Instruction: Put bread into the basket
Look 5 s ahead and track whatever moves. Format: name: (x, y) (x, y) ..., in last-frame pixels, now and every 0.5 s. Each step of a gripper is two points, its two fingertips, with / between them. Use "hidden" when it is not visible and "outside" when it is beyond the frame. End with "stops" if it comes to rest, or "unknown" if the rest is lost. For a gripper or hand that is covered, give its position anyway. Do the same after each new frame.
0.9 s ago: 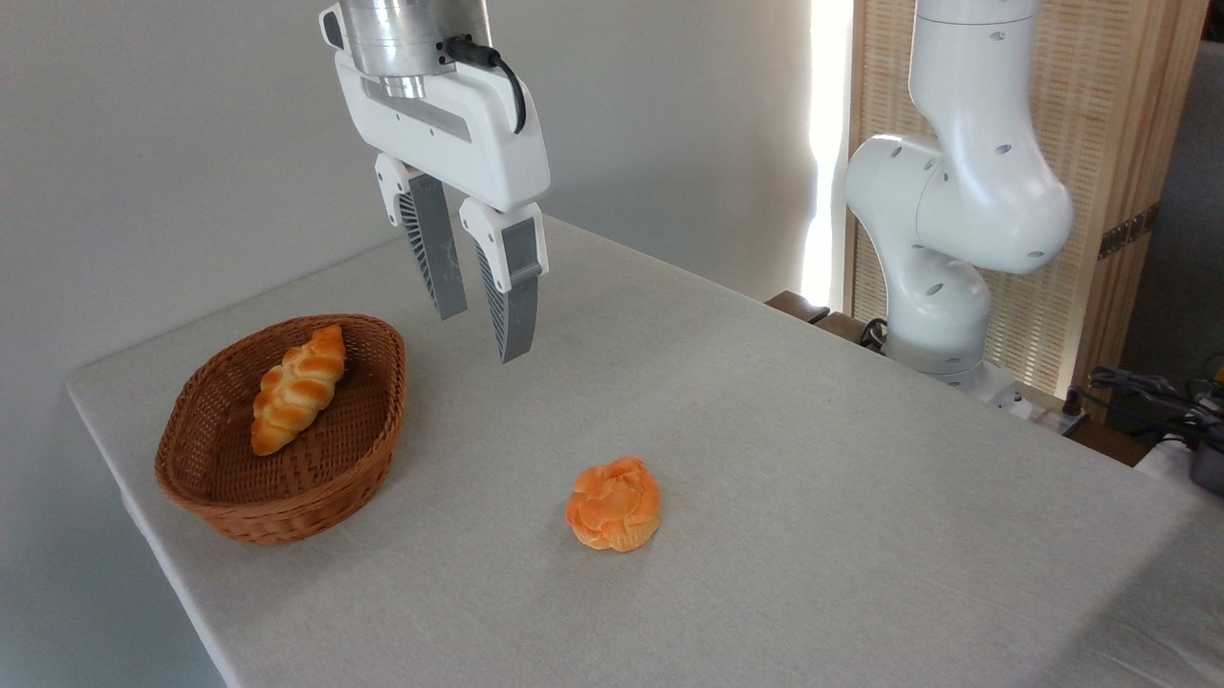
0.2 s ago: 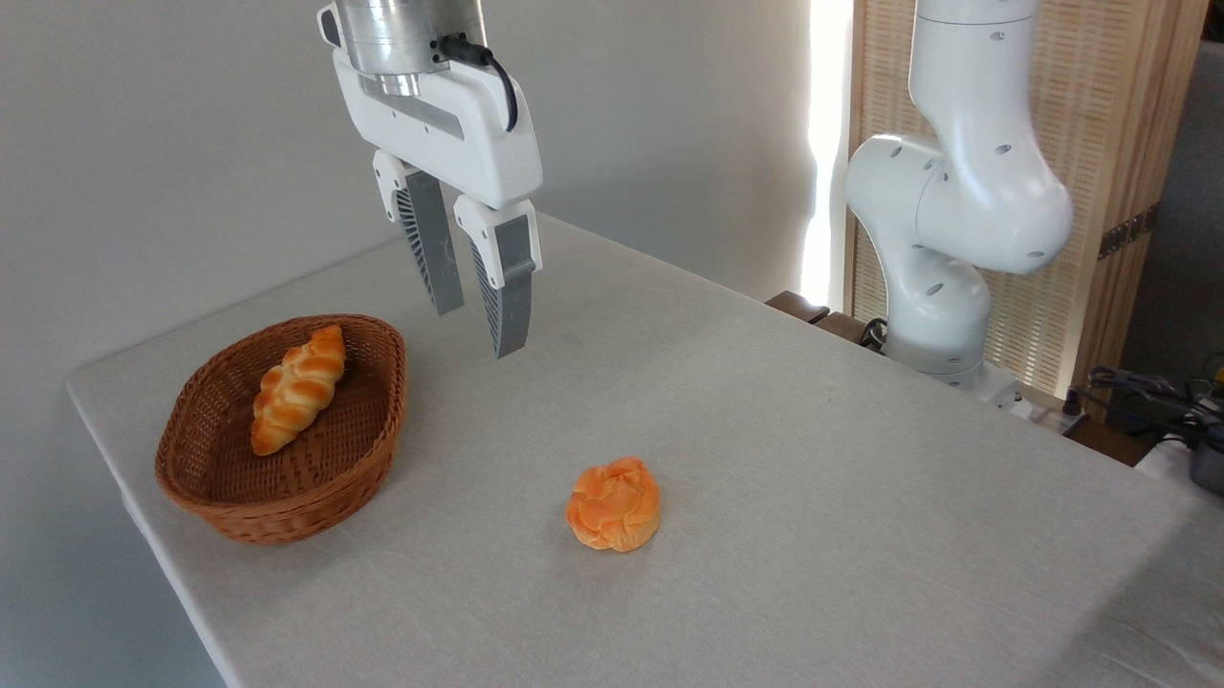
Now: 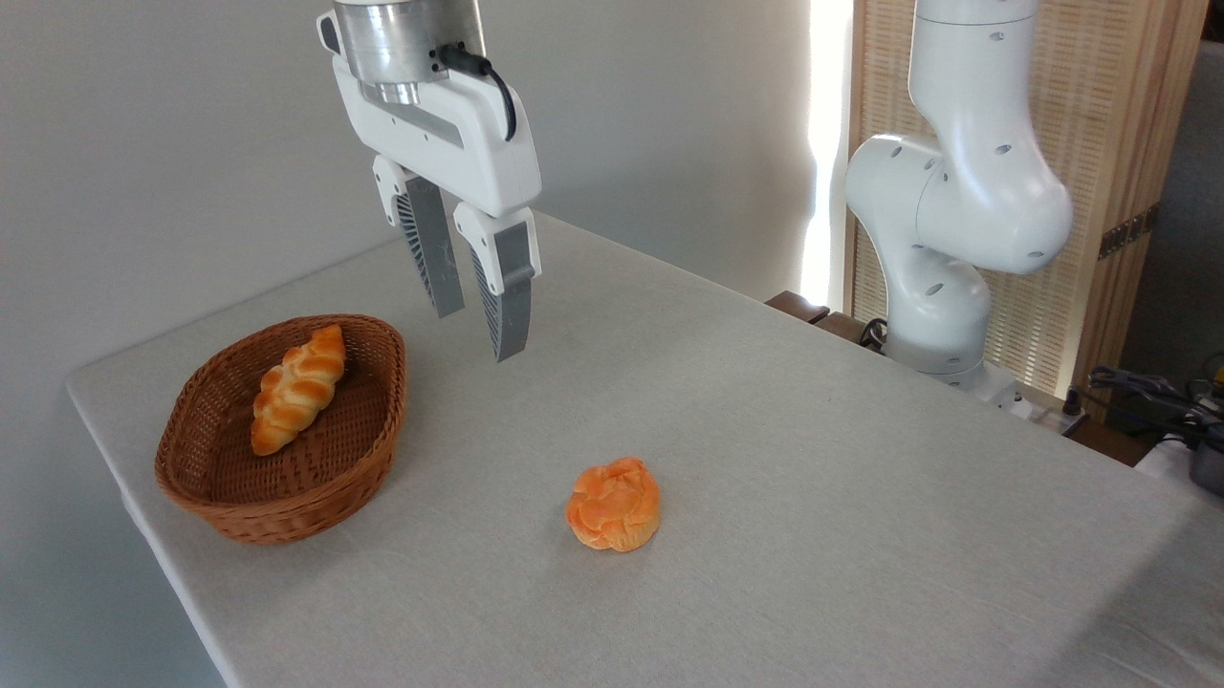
round orange bread roll: (614, 505) (614, 505) (612, 497) (615, 493) (553, 461) (304, 388) (242, 448) (233, 461) stops
robot gripper: (449, 312)/(511, 355) (543, 420)/(603, 470) (591, 475)/(643, 519) (603, 493)/(642, 527) (545, 448)/(578, 479) (302, 376)/(333, 401) (229, 427)/(272, 471) (286, 402)/(329, 452) (364, 374)/(415, 427) (413, 346)/(472, 397) (438, 329)/(501, 378)

